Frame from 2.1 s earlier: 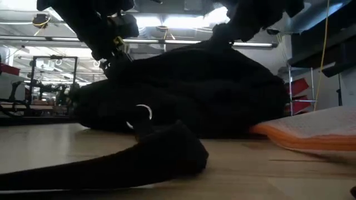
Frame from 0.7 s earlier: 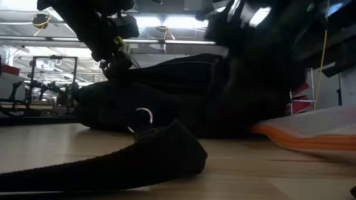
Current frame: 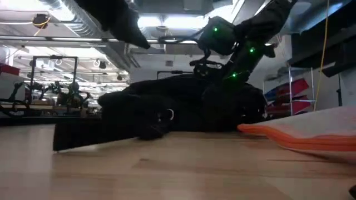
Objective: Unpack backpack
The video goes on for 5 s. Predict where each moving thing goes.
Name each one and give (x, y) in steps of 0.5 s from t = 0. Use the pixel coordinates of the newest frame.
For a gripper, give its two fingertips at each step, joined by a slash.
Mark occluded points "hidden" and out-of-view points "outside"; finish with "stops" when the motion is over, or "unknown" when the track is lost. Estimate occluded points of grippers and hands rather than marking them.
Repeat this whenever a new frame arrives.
mesh pouch with orange zipper: (318, 129) (318, 129) (318, 129) (318, 129) (319, 129) (321, 129) (324, 128) (325, 127) (319, 123) (308, 121) (306, 124)
left gripper: (146, 48)/(150, 46) outside outside (222, 92)/(247, 69) (275, 100)/(281, 73) (276, 126)/(283, 101) (277, 139)/(284, 118) (280, 135)/(282, 123) (265, 117)/(266, 113) (232, 87)/(236, 84) (206, 72)/(210, 68)
right gripper: (205, 119)/(214, 122) (207, 85)/(213, 84) (213, 52)/(217, 46) outside outside outside outside outside outside outside outside

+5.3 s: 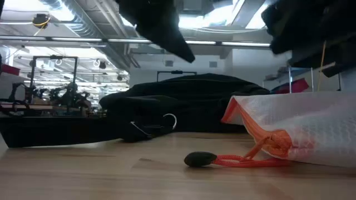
mesh pouch with orange zipper: (305, 127) (305, 127) (305, 130) (305, 123) (305, 107) (306, 91) (302, 84) (307, 80) (303, 79) (299, 78) (303, 71)
pink highlighter: hidden hidden hidden hidden hidden (303, 132) (300, 130) (309, 133) (300, 129) (295, 126) (304, 127)
left gripper: (191, 63)/(195, 59) (184, 57)/(189, 50) (158, 59)/(163, 51) (157, 56)/(162, 48) (167, 53)/(173, 45) (178, 51)/(184, 42) (225, 75)/(228, 43) (201, 107)/(209, 78) (232, 92)/(230, 99) (252, 88)/(245, 103) (240, 109)/(237, 109)
right gripper: (274, 53)/(265, 19) (283, 76)/(318, 58) (284, 128)/(340, 147) (279, 127)/(319, 154) (271, 92)/(296, 105) (263, 56)/(273, 56) (253, 42)/(259, 40) (271, 30)/(277, 28) (254, 31)/(260, 29) (240, 30)/(247, 28) (253, 14)/(259, 12)

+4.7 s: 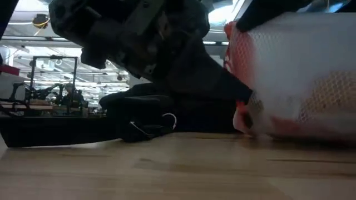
mesh pouch with orange zipper: (298, 77) (307, 68) (309, 85) (310, 102) (311, 115) (310, 112) (309, 110) (309, 111) (308, 114) (307, 116) (306, 118)
black pen: hidden hidden hidden hidden hidden hidden hidden hidden (286, 133) (292, 135) (298, 137)
pink highlighter: (295, 126) (310, 127) hidden hidden hidden hidden (295, 115) (296, 116) (299, 118) (301, 119) (304, 121)
left gripper: (252, 93)/(246, 102) (233, 119)/(231, 114) (227, 122)/(225, 116) (222, 125)/(220, 118) (217, 127)/(215, 119) (212, 124)/(212, 118) (207, 120)/(208, 117) (202, 121)/(204, 118) (206, 116)/(209, 113) (225, 99)/(228, 94) (243, 81)/(247, 74)
right gripper: (238, 28)/(245, 26) (263, 4)/(269, 3) outside outside outside outside outside outside outside outside outside

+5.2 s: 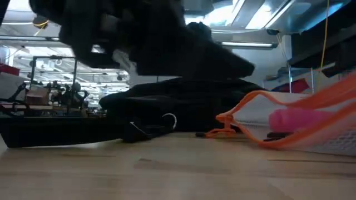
pink highlighter: (305, 121) (305, 122) (306, 121) (308, 120) (311, 120) (313, 120) (312, 120) (310, 119) (311, 119) (311, 119) (308, 119)
left gripper: (250, 74)/(254, 67) (263, 89)/(268, 81) (276, 117)/(281, 109) (293, 124)/(298, 118) (299, 135)/(306, 127) (309, 144)/(320, 134) (296, 146)/(309, 135) (292, 145)/(304, 134) (292, 145)/(306, 134) (295, 143)/(309, 135) (286, 143)/(296, 136)

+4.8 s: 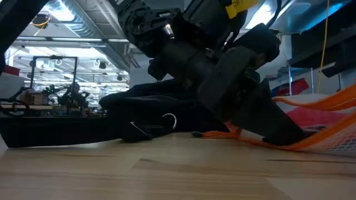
mesh pouch with orange zipper: (310, 122) (308, 117) (305, 115) stops
black pen with clip: (301, 142) (292, 142) (264, 135) (232, 128) (192, 119) (136, 93) (103, 78) hidden hidden hidden hidden
black pen: (306, 137) (298, 137) (276, 132) (254, 127) (245, 129) (258, 133) (266, 136) stops
pink highlighter: (311, 119) (304, 118) (297, 116) stops
left gripper: (296, 143)/(309, 136) (270, 143)/(278, 137) (233, 131)/(239, 127) (198, 121)/(203, 118) (160, 112)/(165, 110) (111, 91)/(117, 88) (69, 98)/(75, 95) (51, 125)/(60, 122) (52, 119)/(68, 116) (70, 113)/(90, 108) (157, 102)/(172, 91)

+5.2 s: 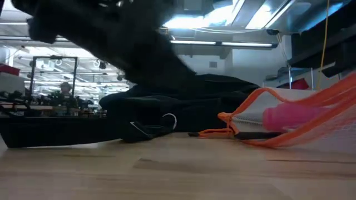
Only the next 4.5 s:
black pen: (266, 136) (266, 136) (266, 136) (266, 136) (266, 136) (266, 136) (266, 136) (265, 136) (255, 133) (228, 118)
left gripper: (192, 97)/(205, 84) (237, 121)/(243, 113) (247, 129)/(252, 123) (248, 134)/(254, 128) (248, 139)/(257, 132) (247, 140)/(254, 134) (245, 141)/(251, 135) (243, 140)/(248, 135) (229, 135)/(235, 130) (191, 113)/(196, 109)

